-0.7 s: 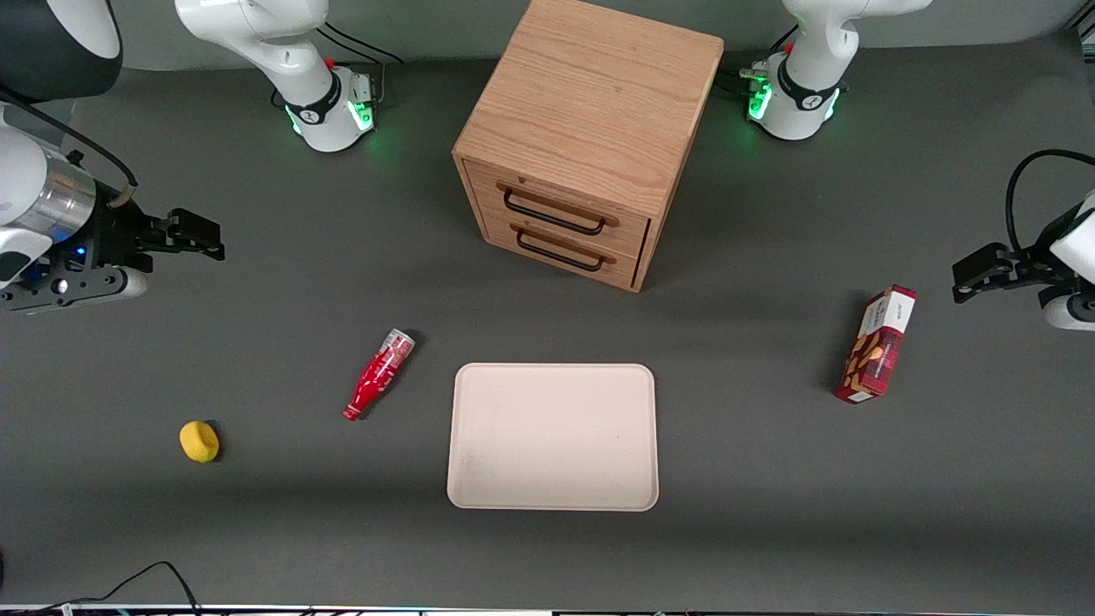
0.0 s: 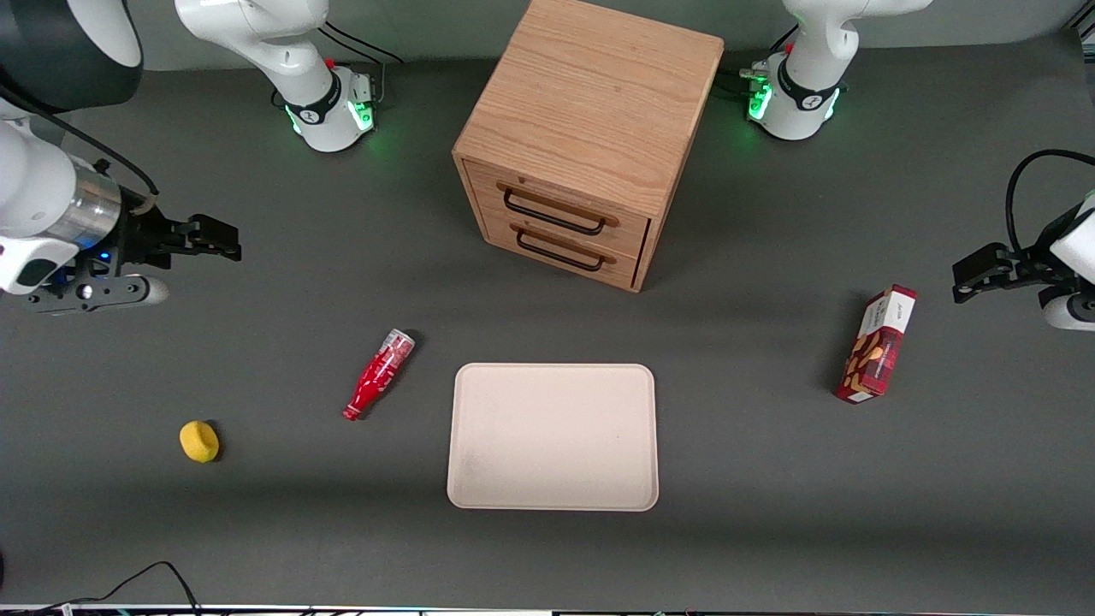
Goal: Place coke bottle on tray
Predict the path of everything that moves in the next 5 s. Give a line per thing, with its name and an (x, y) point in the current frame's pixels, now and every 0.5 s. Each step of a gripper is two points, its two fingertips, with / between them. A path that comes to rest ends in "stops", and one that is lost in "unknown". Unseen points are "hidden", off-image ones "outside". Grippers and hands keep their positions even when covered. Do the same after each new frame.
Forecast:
red coke bottle: (380, 373) (380, 373) (380, 373) (380, 373) (380, 373) (381, 374) (383, 375) (369, 375) (317, 346) (284, 321) (325, 342)
gripper: (174, 262)/(238, 254) (249, 297)/(307, 296) (296, 338)/(345, 354) (332, 349)/(377, 367) (353, 359)/(394, 379) (361, 363)/(400, 383) (372, 368)/(394, 380) (359, 371)/(382, 384) (299, 328)/(327, 343) (266, 307)/(297, 321) (329, 333)/(361, 343)

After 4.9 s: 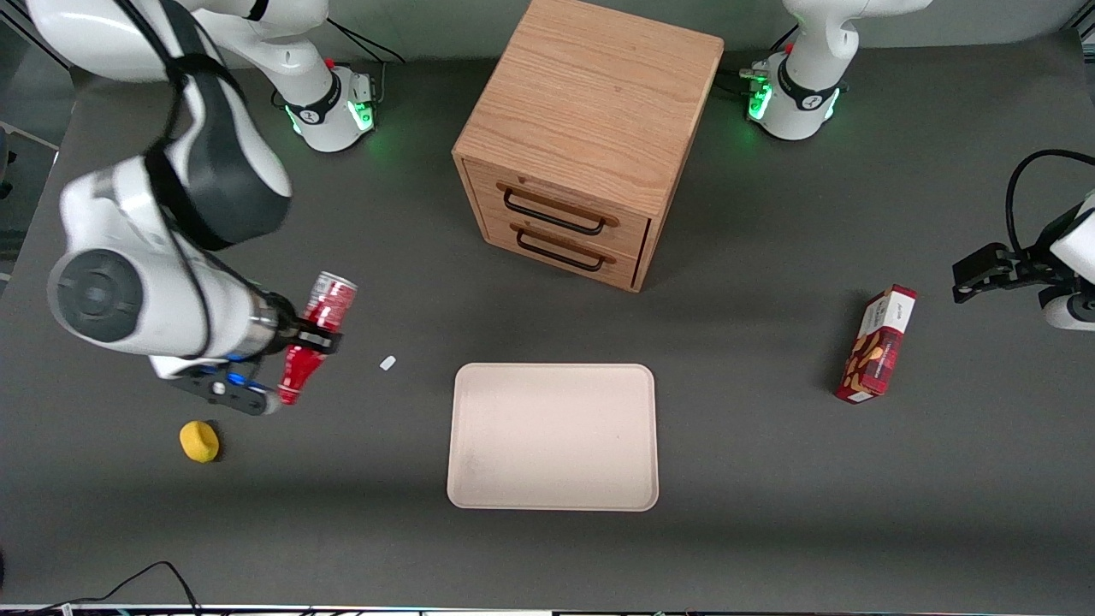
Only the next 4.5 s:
red coke bottle: (315, 335) (366, 367) (416, 399) (467, 430) (469, 433) (476, 433) stops
gripper: (302, 326)/(334, 338) (417, 372)/(449, 374) (441, 419)/(469, 417) (454, 427)/(481, 424) (452, 430)/(479, 427) (444, 432)/(491, 428) (444, 433)/(491, 428) (444, 433)/(491, 429) (433, 424)/(482, 421) (377, 383)/(431, 383)

